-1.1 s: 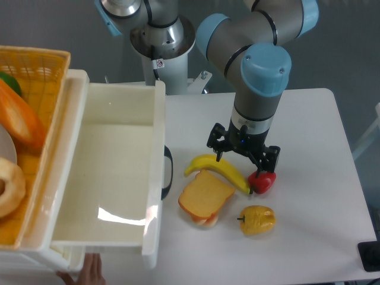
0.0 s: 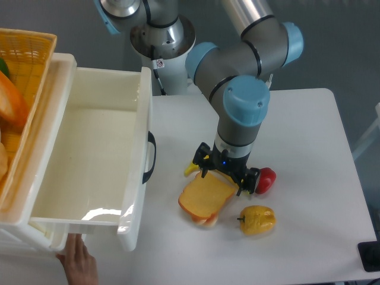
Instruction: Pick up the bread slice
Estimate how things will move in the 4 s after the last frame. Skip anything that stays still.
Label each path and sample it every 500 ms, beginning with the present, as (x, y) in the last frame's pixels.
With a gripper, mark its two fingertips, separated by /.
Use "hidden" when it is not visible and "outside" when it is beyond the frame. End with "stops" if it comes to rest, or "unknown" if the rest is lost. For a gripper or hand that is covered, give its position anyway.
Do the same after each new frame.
bread slice: (205, 195) (205, 195) (205, 195) (204, 196) (204, 197) (203, 197) (202, 192) (202, 185) (202, 177)
gripper: (240, 190)/(208, 174) (219, 205)/(191, 185) (215, 212)/(188, 192) (217, 220)/(192, 198) (216, 221)/(193, 198) (212, 218)/(195, 202) (202, 210)/(202, 210) (205, 209)/(205, 209) (202, 192)/(202, 192)

